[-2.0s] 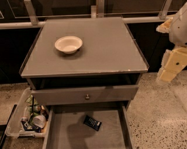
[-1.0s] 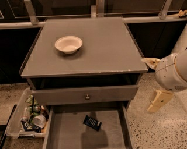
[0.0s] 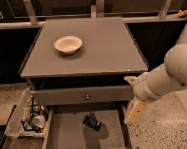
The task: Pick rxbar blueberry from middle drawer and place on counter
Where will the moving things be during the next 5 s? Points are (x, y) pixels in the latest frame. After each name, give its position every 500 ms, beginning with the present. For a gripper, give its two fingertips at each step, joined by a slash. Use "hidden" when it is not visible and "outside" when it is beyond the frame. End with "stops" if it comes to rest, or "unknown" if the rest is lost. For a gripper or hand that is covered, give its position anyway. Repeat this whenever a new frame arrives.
robot gripper with yellow fingers: (124, 78)/(125, 123) (120, 89)/(118, 129) (116, 99)/(112, 137) (116, 99)/(112, 138) (115, 99)/(111, 138) (113, 99)/(109, 137) (109, 99)/(103, 134) (106, 103)/(101, 136) (103, 107)/(98, 139) (99, 110)/(94, 140) (97, 113)/(91, 142)

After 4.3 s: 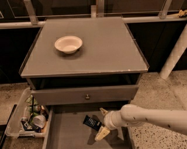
robot gripper with yellow fingers: (100, 109)/(96, 140) (98, 112)/(92, 142) (96, 112)/(89, 140) (95, 110)/(87, 138) (97, 111)/(87, 138) (98, 114)/(89, 135) (97, 115)/(90, 133) (96, 116)/(90, 129) (96, 116)/(91, 125) stops

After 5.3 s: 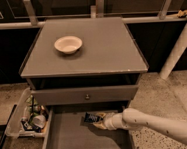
dark blue snack bar: (94, 119) (98, 115) (103, 110) (108, 105) (112, 100) (111, 94) (111, 79) (108, 72) (103, 58) (99, 53) (100, 49)
robot gripper with yellow fingers: (96, 114)/(93, 123) (100, 110)/(98, 121) (104, 105)/(102, 116) (109, 99)/(106, 111) (113, 93)/(111, 106) (113, 87)/(111, 101) (112, 70)/(110, 86) (109, 64)/(107, 79) (105, 51)/(103, 65) (101, 46)/(99, 58) (103, 43)/(101, 54)

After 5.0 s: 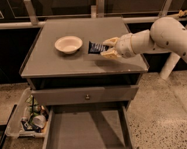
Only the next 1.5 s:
dark blue snack bar: (100, 49) (105, 47) (107, 47) (105, 51)
robot gripper with yellow fingers: (103, 43)/(101, 54) (108, 42)/(105, 52) (110, 42)/(107, 52) (109, 45)/(106, 55)

